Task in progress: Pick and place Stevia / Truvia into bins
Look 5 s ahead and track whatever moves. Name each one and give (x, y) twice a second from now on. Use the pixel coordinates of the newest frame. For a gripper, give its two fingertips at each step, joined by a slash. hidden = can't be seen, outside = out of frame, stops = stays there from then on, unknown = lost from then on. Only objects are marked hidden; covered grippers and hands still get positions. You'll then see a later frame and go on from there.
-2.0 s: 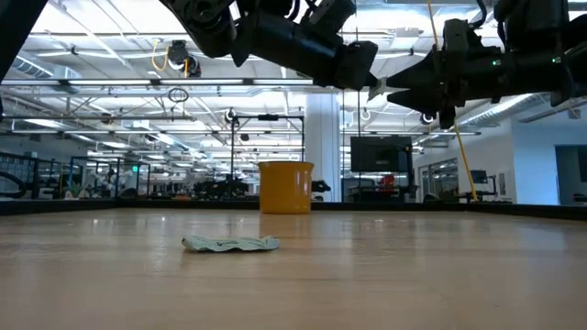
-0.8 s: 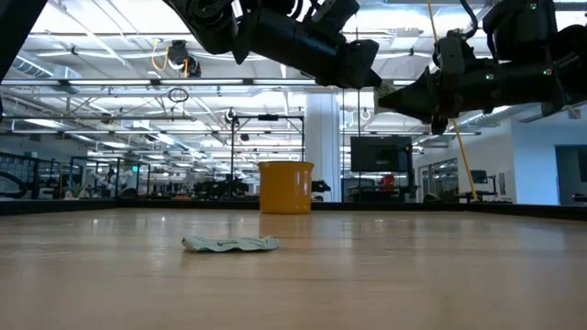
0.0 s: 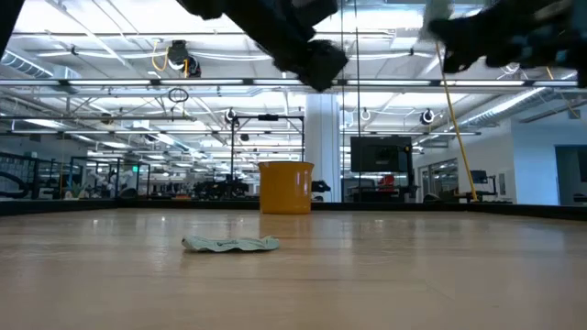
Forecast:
pale green sweetener packet: (437, 20) (473, 11) hidden hidden hidden hidden hidden hidden hidden hidden hidden
robot's left gripper: (322, 77)/(331, 84) (228, 43)/(236, 47) (194, 58)/(203, 59) (203, 71)/(211, 74) (203, 75)/(210, 77) (181, 107)/(183, 104) outside outside outside outside outside
robot's right gripper: (427, 33)/(427, 33) (473, 21)/(473, 21) outside outside outside (546, 60)/(532, 65) (453, 96)/(443, 91) (430, 94)/(424, 88) (423, 96)/(418, 89) stops

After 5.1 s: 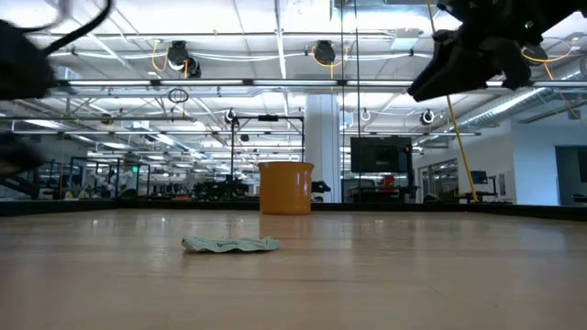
pale green sweetener packet: hidden (260, 120) (340, 115) (354, 108) (355, 111) (360, 124) hidden hidden hidden hidden hidden
robot's left gripper: outside (260, 118)/(260, 118) (348, 111)/(348, 111) (356, 96)/(356, 96) (353, 101)/(355, 102) (347, 101)/(351, 103) (299, 65)/(305, 66) (275, 66)/(280, 67) (270, 72)/(275, 73) (273, 71)/(278, 72) (278, 73)/(282, 74)
robot's right gripper: (420, 95)/(415, 89) (370, 84)/(367, 84) (356, 103)/(358, 106) (358, 111)/(360, 112) (360, 115)/(360, 115) (364, 122)/(364, 122) (411, 124)/(411, 124) outside outside outside outside

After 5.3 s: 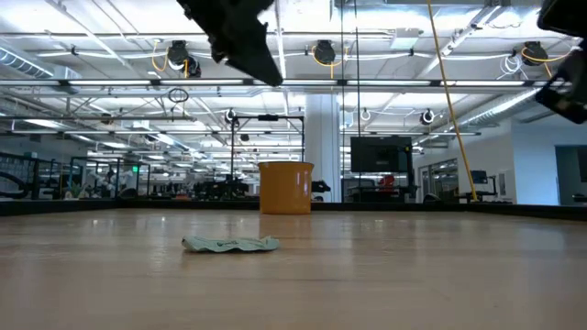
pale green sweetener packet: (230, 244) (230, 244) (230, 244) (230, 244) (233, 244) (250, 227) (289, 184) (311, 159) (329, 138) (348, 117) hidden
robot's left gripper: (278, 84)/(281, 83) (231, 127)/(226, 119) (259, 177)/(252, 160) (268, 237)/(263, 234) (263, 238)/(258, 233) (272, 271)/(265, 271) (308, 189)/(308, 189) (340, 104)/(340, 104) (362, 90)/(363, 90) stops
robot's right gripper: outside (480, 120)/(470, 123) (456, 80)/(437, 86) (427, 135)/(410, 134) (417, 136)/(403, 134) (419, 139)/(405, 137) (409, 127)/(396, 126) (371, 129)/(371, 134) (358, 115)/(359, 122) (359, 118)/(359, 119) (363, 132)/(363, 132)

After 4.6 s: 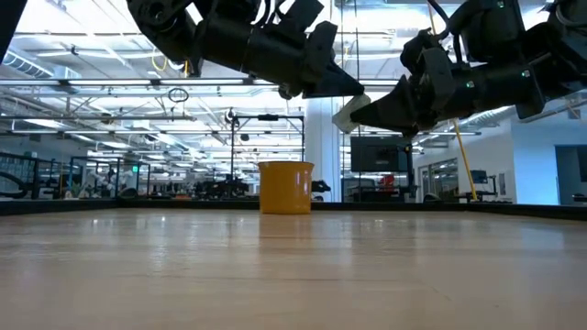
robot's left gripper: (362, 89)/(363, 89) (359, 92)/(366, 89) (355, 105)/(361, 103) (350, 117)/(356, 115) (346, 115)/(353, 113) (344, 118)/(350, 117) (363, 88)/(356, 73) (482, 92)/(484, 59) outside outside outside
robot's right gripper: (359, 120)/(359, 121) (369, 145)/(369, 145) outside outside outside outside (519, 84)/(507, 89) (495, 96)/(484, 100) (515, 113)/(497, 116) (499, 88)/(481, 90) (498, 87)/(481, 88)

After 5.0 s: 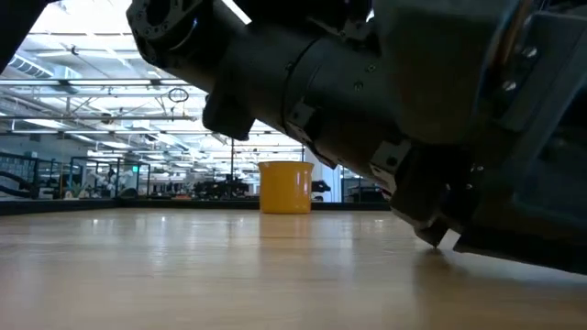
pale green sweetener packet: hidden hidden (500, 150) (476, 137) (463, 137) (461, 148) (468, 171) hidden hidden hidden hidden
robot's left gripper: outside outside (495, 122)/(496, 122) (470, 129)/(471, 129) (469, 122)/(474, 122) (466, 124)/(474, 124) (480, 100)/(503, 92) (495, 39)/(523, 23) (494, 45)/(521, 28) (494, 44)/(522, 28) (489, 20)/outside
robot's right gripper: (498, 87)/(481, 88) (498, 88)/(481, 89) (493, 134)/(471, 140) (485, 125)/(470, 139) (479, 133)/(474, 138) (473, 143)/(473, 144) (477, 162)/(476, 162) outside outside outside outside

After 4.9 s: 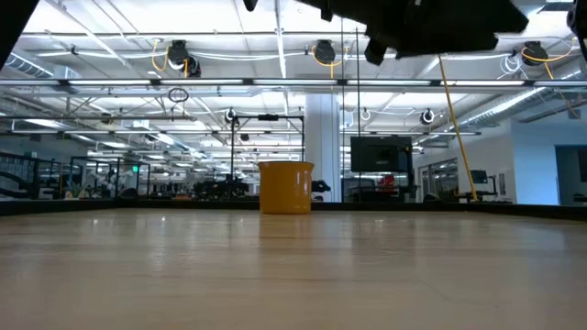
robot's left gripper: (493, 38)/(521, 19) outside outside outside (172, 22)/outside (151, 28)/(138, 5) (153, 70)/(144, 51) (148, 106)/(140, 91) stops
robot's right gripper: outside outside outside outside (537, 27)/(518, 36) (508, 40)/(493, 48) (511, 49)/(496, 58) (509, 70)/(494, 77) stops

